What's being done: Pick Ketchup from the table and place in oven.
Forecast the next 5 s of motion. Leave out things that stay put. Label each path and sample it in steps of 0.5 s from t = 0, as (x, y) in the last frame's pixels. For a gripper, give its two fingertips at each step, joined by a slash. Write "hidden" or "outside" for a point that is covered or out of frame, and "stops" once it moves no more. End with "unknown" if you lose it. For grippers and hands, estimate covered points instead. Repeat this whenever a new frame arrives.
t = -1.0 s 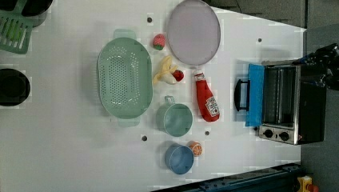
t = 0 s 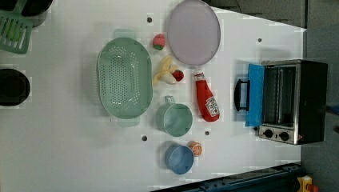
red plush ketchup bottle: (207, 98) (207, 98) (207, 98) (207, 99) (216, 97) (226, 95) (249, 90) (290, 81) (286, 87) (272, 93) (280, 92)
black robot gripper: outside (236, 112)/(238, 109) (221, 108)/(223, 106) (204, 108)/(209, 106) (208, 109)/(214, 106) (214, 110)/(220, 107) (233, 109)/(240, 105) (273, 103)/(280, 98) (271, 104)/(280, 102) (264, 104)/(272, 106) (272, 101)/(281, 104)

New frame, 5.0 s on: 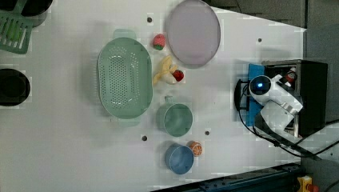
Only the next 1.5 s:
black robot gripper: (273, 101)/(281, 104) (270, 99)/(282, 105) (263, 92)/(282, 104) (259, 78)/(281, 96)

